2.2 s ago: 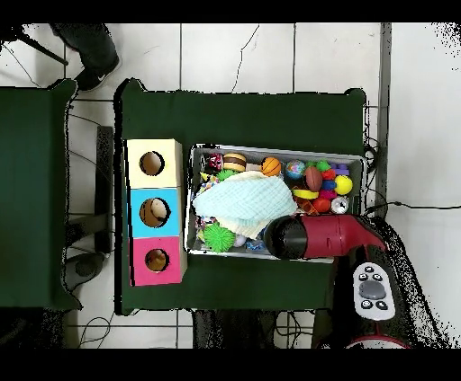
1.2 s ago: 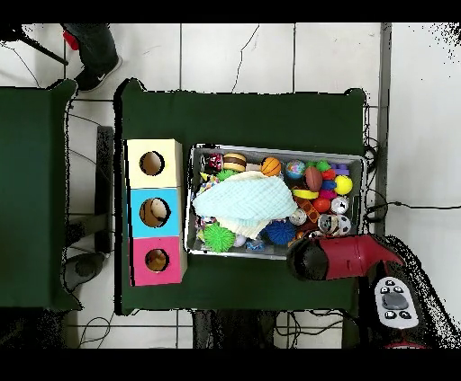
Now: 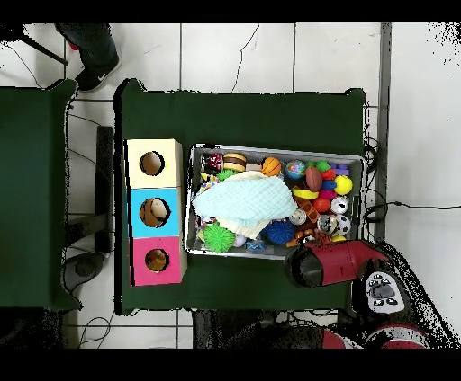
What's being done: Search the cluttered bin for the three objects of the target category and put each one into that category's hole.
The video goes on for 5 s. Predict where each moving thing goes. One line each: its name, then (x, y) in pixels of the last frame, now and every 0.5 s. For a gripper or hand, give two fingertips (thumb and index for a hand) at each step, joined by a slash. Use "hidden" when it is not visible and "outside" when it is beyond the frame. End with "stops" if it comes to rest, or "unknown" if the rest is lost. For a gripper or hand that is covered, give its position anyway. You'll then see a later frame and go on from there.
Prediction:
striped toy tiger: (312, 238) (315, 240) (321, 245) (326, 244) (322, 239) (309, 233) (280, 228) (237, 225) (207, 232) (200, 239) (185, 249)
human hand: outside outside outside outside outside outside outside (6, 122)/(4, 141) (5, 190)/(16, 195) outside (11, 80)/(4, 88)
gripper: (314, 239)/(322, 250) (317, 243)/(321, 249) (321, 248)/(321, 248) (327, 248)/(327, 249) (321, 240)/(321, 241) (302, 234)/(303, 235) (275, 230)/(275, 231) (228, 228)/(228, 229) (201, 237)/(201, 237) (196, 244)/(197, 245) (179, 254)/(179, 255)

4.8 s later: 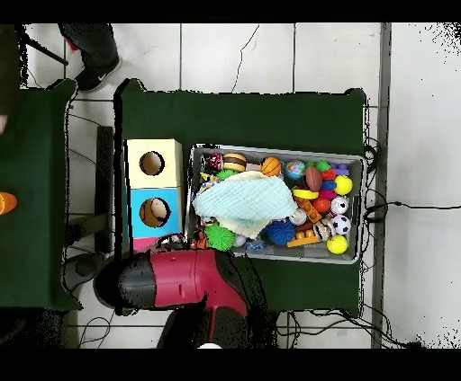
striped toy tiger: (197, 243) (174, 254) (163, 260) (161, 259) (159, 258) (158, 257) (158, 257) (158, 257) (162, 258) hidden hidden
human hand: (4, 125)/(1, 134) (17, 35)/(7, 42) outside outside outside outside outside outside outside outside outside
gripper: (191, 248)/(191, 249) (170, 259)/(170, 260) (157, 267)/(157, 267) (156, 265)/(156, 265) (153, 256)/(155, 271) (150, 254)/(151, 269) (146, 250)/(146, 266) (144, 252)/(145, 258) (159, 255)/(159, 255) (173, 257)/(173, 257) (185, 249)/(185, 249)

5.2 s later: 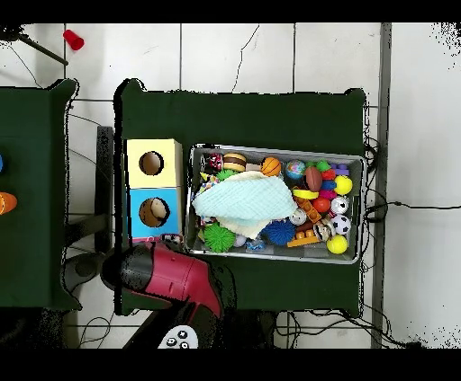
gripper: (184, 249)/(184, 249) (183, 249)/(183, 249) (180, 252)/(180, 252) (160, 271)/(160, 271) (156, 275)/(156, 275) (163, 259)/(163, 259) (164, 253)/(164, 253) (163, 253)/(163, 253) (167, 256)/(167, 256) (191, 240)/(191, 240) (221, 217)/(221, 217)

